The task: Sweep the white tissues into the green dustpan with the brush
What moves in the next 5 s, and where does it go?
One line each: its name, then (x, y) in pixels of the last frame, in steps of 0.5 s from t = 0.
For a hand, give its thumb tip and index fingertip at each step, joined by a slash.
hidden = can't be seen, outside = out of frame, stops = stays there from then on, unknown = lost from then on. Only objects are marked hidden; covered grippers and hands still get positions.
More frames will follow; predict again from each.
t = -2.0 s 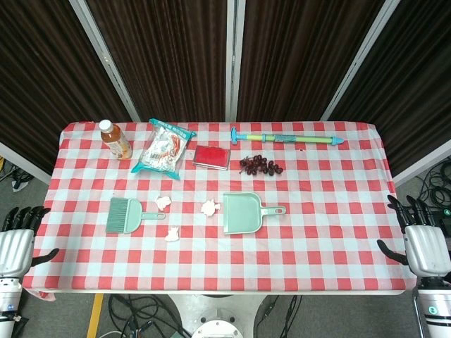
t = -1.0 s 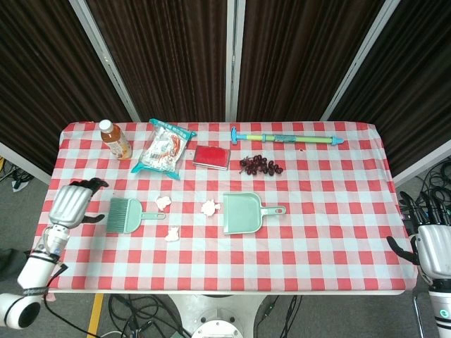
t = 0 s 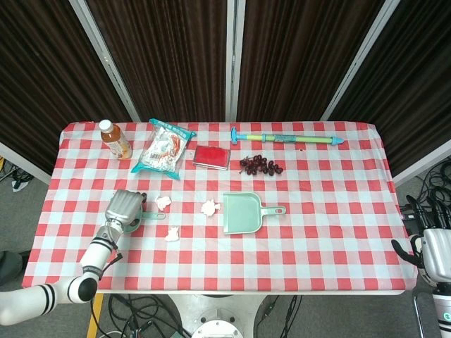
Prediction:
green hand brush: (131, 215) (131, 215) (131, 215) (131, 216) (131, 217) (130, 217) (129, 213) (125, 216) (123, 220) stops
left robot hand: (137, 222)/(145, 197) (143, 223)/(151, 201) (147, 224)/(156, 203) (149, 223)/(158, 204) (150, 225)/(159, 207) (149, 222)/(157, 208) (146, 217)/(151, 204) (142, 218)/(145, 206) (140, 222)/(142, 210) stops
right robot hand: (393, 240)/(407, 196) (395, 242)/(411, 197) (396, 242)/(412, 198) (397, 243)/(413, 199) (397, 244)/(413, 199) (391, 241)/(403, 202) (377, 235)/(377, 208) (325, 222)/(319, 202) (292, 218)/(283, 199) (276, 218)/(267, 202) (273, 216)/(266, 204)

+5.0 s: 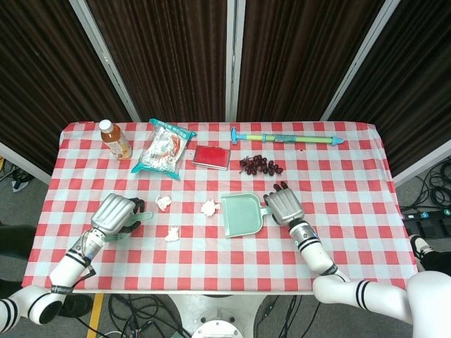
green hand brush: (123, 220) (119, 211) (139, 206) (161, 208) (184, 213) (191, 217) (169, 219) (170, 222) (187, 222) (202, 220) (202, 219)
green dustpan: (248, 214) (244, 212) (240, 214) (235, 216) (233, 217) (230, 217) (229, 220) (226, 223) (224, 222) stops
crumpled white tissue: (163, 203) (163, 203) (163, 203) (168, 204) hidden hidden (188, 218) (190, 219) (198, 220) (213, 219) (226, 220)
crumpled white tissue: (210, 208) (209, 208) (206, 209) (203, 211) (201, 214) (204, 218) (204, 221) (202, 222) (201, 223) (210, 227) (221, 232)
crumpled white tissue: (173, 234) (173, 234) (173, 234) (173, 234) (175, 236) (184, 240) (178, 235) (180, 237) (187, 240) (199, 244) (201, 247)
left robot hand: (140, 223)/(142, 211) (133, 207)/(135, 196) (151, 202)/(148, 193) (174, 204)/(172, 195) (195, 210)/(194, 200) (200, 212)/(199, 202) (179, 213)/(177, 203) (179, 216)/(176, 206) (197, 216)/(194, 206) (212, 213)/(207, 204) (211, 211)/(207, 202)
right robot hand: (273, 216)/(266, 204) (271, 215)/(264, 202) (265, 216)/(258, 204) (261, 218)/(253, 206) (257, 219)/(250, 205) (255, 218)/(248, 205) (255, 219)/(247, 207) (252, 220)/(243, 208) (249, 220)/(240, 208) stops

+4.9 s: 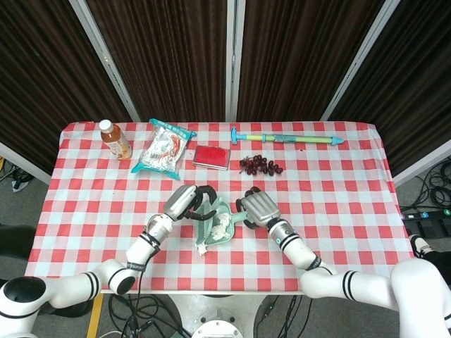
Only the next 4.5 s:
green hand brush: (206, 220) (189, 216) (188, 231) (200, 222) (206, 215) (197, 207) (166, 205) (157, 207) stops
green dustpan: (220, 223) (229, 225) (222, 230) (217, 227) (219, 220) (223, 217) stops
crumpled white tissue: (219, 232) (228, 234) (222, 239) (216, 237) (219, 229) (224, 225) stops
crumpled white tissue: (202, 248) (197, 243) (197, 244) (210, 237) (214, 230) (215, 225) stops
left robot hand: (215, 211)/(211, 202) (195, 208)/(190, 199) (195, 224)/(190, 214) (205, 217)/(200, 207) (211, 208)/(206, 198) (204, 201)/(199, 191) (177, 201)/(175, 190) (159, 208)/(165, 187) (103, 205)/(100, 173) (51, 242)/(42, 206)
right robot hand: (245, 221)/(239, 210) (254, 221)/(247, 211) (247, 225)/(240, 215) (241, 225)/(235, 214) (244, 220)/(239, 209) (250, 217)/(242, 198) (266, 211)/(256, 182) (292, 204)/(285, 172) (335, 209)/(332, 173) (376, 234)/(381, 194)

